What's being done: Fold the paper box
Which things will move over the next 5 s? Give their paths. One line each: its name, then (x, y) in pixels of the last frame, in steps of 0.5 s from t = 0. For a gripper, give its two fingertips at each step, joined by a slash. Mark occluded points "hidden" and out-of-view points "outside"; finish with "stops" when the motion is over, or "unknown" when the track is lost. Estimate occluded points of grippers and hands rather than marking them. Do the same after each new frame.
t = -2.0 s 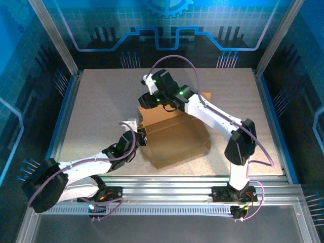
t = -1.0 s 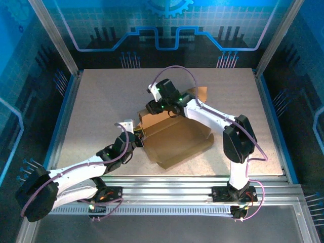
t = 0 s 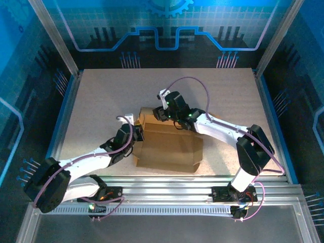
brown cardboard box: (171, 140) (166, 145) (166, 145) (167, 145) (168, 144) (168, 144) (167, 145) (166, 145) (166, 145) (166, 145) (163, 145)
robot's left gripper: (139, 126)/(140, 126) (139, 122)/(140, 122) (141, 122)/(142, 122) (142, 122)/(142, 122) (142, 122)/(143, 122) (142, 122)/(143, 122) (140, 127)/(143, 127) (125, 131)/(135, 131) (128, 127)/(137, 127) (138, 120)/(146, 122) (142, 116)/(148, 118)
robot's right gripper: (156, 110)/(163, 107) (154, 113)/(161, 109) (155, 111)/(161, 107) (153, 107)/(159, 104) (147, 104)/(154, 102) (144, 104)/(152, 101) (143, 105)/(150, 102) stops

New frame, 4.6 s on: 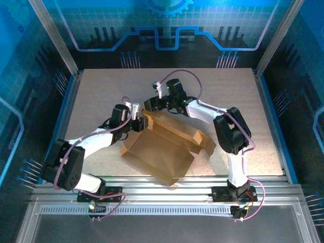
brown cardboard box: (166, 145) (163, 146) (159, 146) (161, 139) (164, 132) stops
robot's left gripper: (140, 119)/(147, 121) (143, 115)/(147, 116) (143, 113)/(146, 114) (139, 113)/(142, 113) (132, 114)/(141, 114) (129, 113)/(146, 115) (134, 110)/(151, 111) (150, 126)/(164, 128) (156, 137)/(170, 137) (156, 140)/(171, 139) (156, 140)/(171, 139)
robot's right gripper: (143, 105)/(149, 103) (145, 104)/(150, 102) (146, 103)/(151, 102) (151, 98)/(159, 97) (173, 97)/(182, 96) (185, 108)/(195, 106) (191, 115)/(202, 114) (190, 127)/(199, 128) (187, 125)/(200, 128) (186, 121)/(199, 125) (186, 120)/(199, 124)

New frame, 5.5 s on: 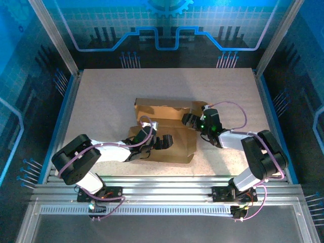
robot's right gripper: (184, 117)/(197, 122) (185, 119)/(198, 124) (181, 121)/(194, 125) (176, 119)/(189, 122) (176, 120)/(190, 122) (183, 125)/(196, 124) (198, 106)/(212, 105) (199, 110)/(207, 109) (198, 112)/(200, 112) (195, 111)/(196, 111) (190, 113)/(191, 113)

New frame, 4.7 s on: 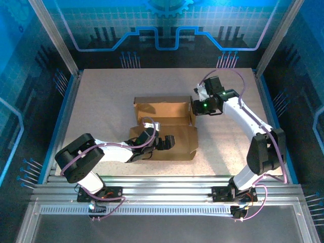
brown cardboard box: (164, 129) (162, 131) (165, 137) (168, 142) (167, 142) (167, 142) (167, 143) (167, 143) (165, 143) (164, 143) (163, 143)
robot's left gripper: (158, 140)/(173, 139) (157, 141)/(172, 140) (161, 139)/(176, 139) (154, 115)/(168, 116) (146, 108)/(160, 105) (156, 102)/(168, 99) (158, 104)/(169, 100) (158, 105)/(170, 101) (158, 104)/(170, 101) stops
robot's right gripper: (193, 111)/(194, 111) (187, 115)/(189, 114) (185, 115)/(186, 114) (177, 113)/(178, 112) (175, 113)/(176, 113) (174, 113)/(175, 113) (174, 113)/(175, 113) (173, 118)/(177, 116) (180, 112)/(194, 106) (182, 117)/(190, 113) (171, 117)/(178, 112)

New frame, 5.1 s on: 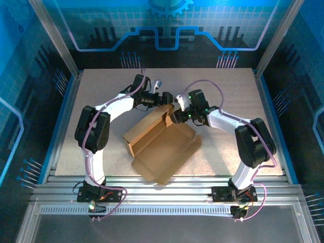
brown cardboard box: (163, 143) (160, 143) (158, 142) (156, 143) (155, 143) (155, 143) (155, 143) (155, 143) (155, 143) (162, 138) (169, 133)
robot's left gripper: (161, 103)/(173, 101) (164, 105)/(174, 103) (162, 104)/(172, 102) (162, 104)/(172, 102) (159, 101)/(171, 100) (158, 99)/(172, 105) (160, 101)/(173, 109) (162, 104)/(172, 112) (164, 104)/(172, 110) (166, 105)/(172, 109) (155, 99)/(161, 98)
robot's right gripper: (171, 116)/(177, 112) (168, 113)/(172, 110) (167, 109)/(169, 108) (164, 114)/(170, 110) (176, 129)/(185, 125) (187, 132)/(196, 129) (184, 138)/(193, 134) (184, 138)/(193, 135) (184, 137)/(193, 135) (184, 137)/(194, 134) (188, 121)/(198, 119)

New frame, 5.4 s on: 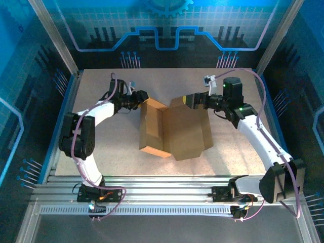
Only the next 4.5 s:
brown cardboard box: (175, 128) (176, 129) (176, 131) (175, 131) (174, 132) (174, 134) (172, 135) (172, 134) (171, 133) (173, 128)
robot's left gripper: (145, 102)/(149, 98) (141, 109)/(145, 105) (138, 116)/(142, 112) (135, 122)/(144, 117) (134, 102)/(146, 103) (145, 97)/(152, 100) (155, 100)/(159, 103) (155, 102)/(159, 105) (155, 104)/(157, 105) (150, 103)/(151, 104)
robot's right gripper: (184, 98)/(194, 96) (192, 110)/(205, 109) (196, 121)/(207, 121) (195, 119)/(197, 118) (191, 113)/(192, 113) (188, 113)/(189, 113) (187, 113)/(188, 113) (187, 112)/(187, 112) (186, 111)/(187, 111) (179, 106)/(184, 102)

